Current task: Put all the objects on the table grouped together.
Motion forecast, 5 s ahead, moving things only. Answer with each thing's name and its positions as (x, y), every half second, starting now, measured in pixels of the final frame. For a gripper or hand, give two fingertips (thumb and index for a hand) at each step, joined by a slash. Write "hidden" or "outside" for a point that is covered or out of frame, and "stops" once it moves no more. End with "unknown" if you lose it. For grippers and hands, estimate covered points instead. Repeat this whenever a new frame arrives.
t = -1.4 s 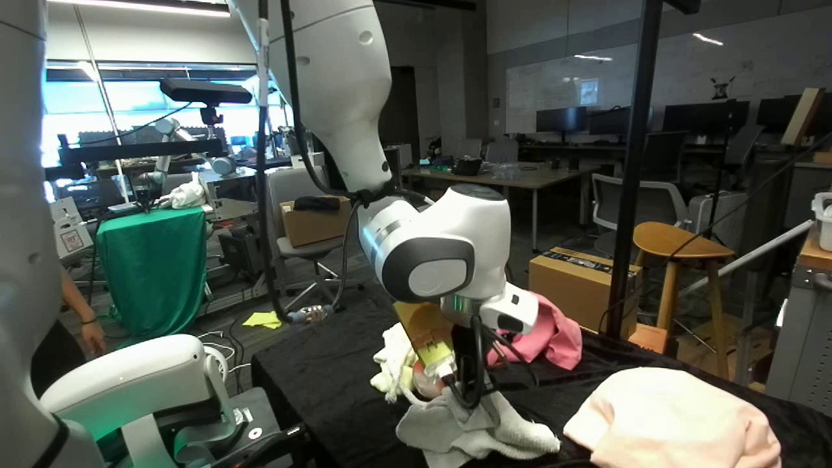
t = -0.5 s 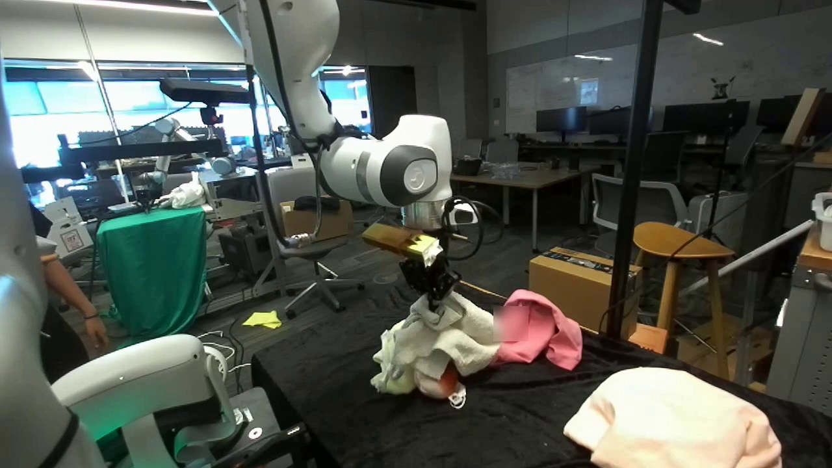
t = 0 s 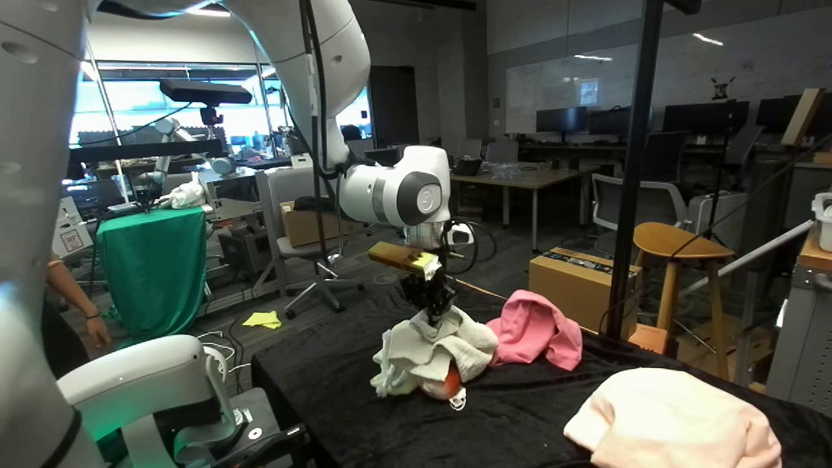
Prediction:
pink cloth: (536, 331) (536, 331) (536, 331) (536, 331) (536, 331) (536, 331) (536, 332) (536, 333) (536, 335) (530, 331) (516, 322)
human hand on the left: outside outside outside (68, 245)/(98, 242) (69, 264)/(105, 258) (70, 283)/(112, 275) (69, 297)/(113, 288) (66, 306)/(106, 296) (63, 314)/(100, 305) (61, 319)/(96, 309) outside
gripper: (433, 328)/(425, 325) (451, 326)/(425, 316) (469, 306)/(436, 295) (493, 278)/(459, 269) (516, 269)/(482, 261) (536, 289)/(495, 284) (558, 297)/(514, 297) (564, 307)/(521, 308) (566, 318)/(524, 318) (554, 328)/(532, 327) (531, 322)/(528, 321)

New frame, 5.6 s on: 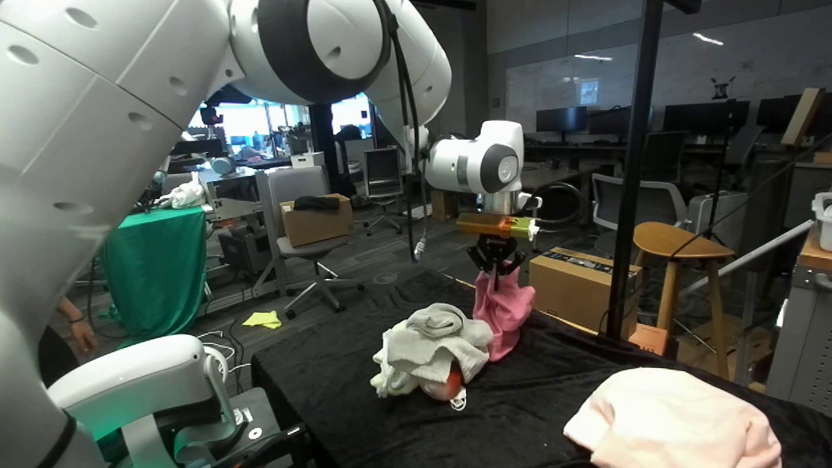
pink cloth: (501, 311) (473, 306) (445, 300) (443, 320) (445, 321) (444, 315) stops
gripper: (498, 289)/(496, 289) (461, 271)/(459, 271) (433, 282)/(431, 281) (435, 319)/(433, 319) (442, 327)/(434, 325) (461, 306)/(429, 301) (480, 289)/(439, 282) (517, 283)/(475, 268) (596, 292)/(551, 270) (660, 338)/(614, 307) (705, 403)/(658, 360)

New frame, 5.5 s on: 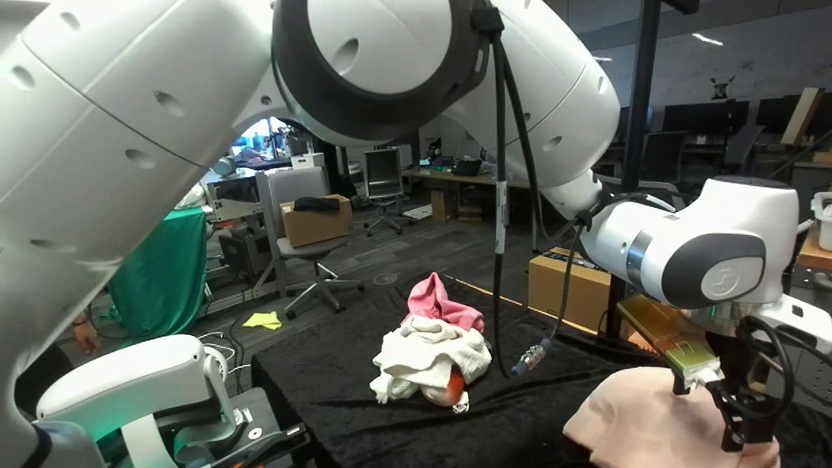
peach cloth: (673, 424) (670, 423) (666, 423) (661, 422) (653, 419) (653, 420) (653, 420) (645, 419) (624, 407) (606, 388) (555, 344)
gripper: (732, 449)/(683, 397) outside/(700, 415) (715, 454)/(673, 401) (658, 416)/(625, 370) (646, 406)/(612, 362) (650, 416)/(610, 373) (647, 417)/(604, 380) (628, 410)/(610, 396) (597, 390)/(591, 385) (588, 353)/(581, 349) (553, 311)/(547, 308)

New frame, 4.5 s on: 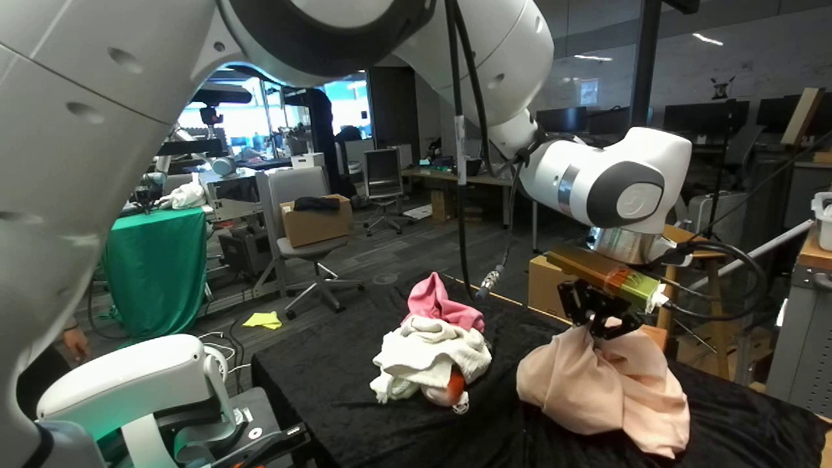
peach cloth: (605, 386) (550, 340) (494, 310) (444, 290) (442, 312) stops
human hand on the right: (88, 351)/(82, 361) (93, 351)/(87, 361) (100, 347)/(93, 357) (107, 340)/(101, 351) (112, 338)/(105, 350) (113, 339)/(106, 352) stops
gripper: (587, 351)/(580, 347) (549, 307)/(543, 304) (483, 257)/(478, 256) (425, 251)/(420, 250) (419, 288)/(414, 286) (424, 316)/(420, 314) (432, 310)/(420, 304) (442, 278)/(411, 265) (419, 240)/(387, 226) (387, 222)/(357, 205) (365, 235)/(338, 212)

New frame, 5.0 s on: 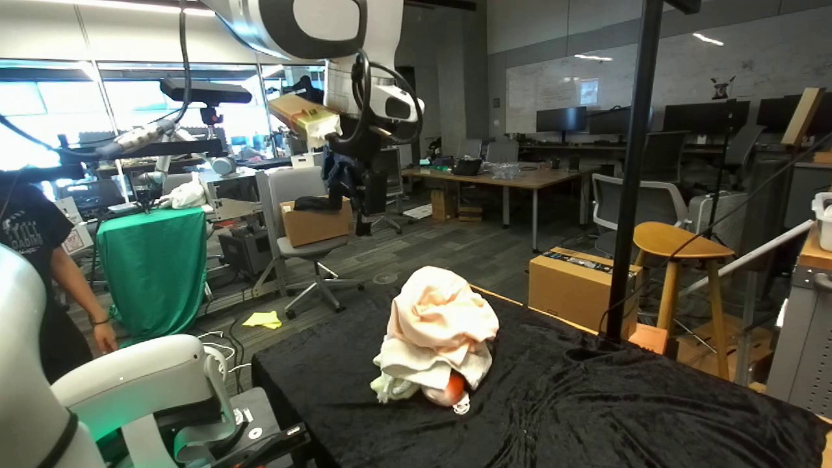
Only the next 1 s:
gripper: (365, 235)/(338, 212) (362, 249)/(334, 226) (367, 252)/(337, 230)

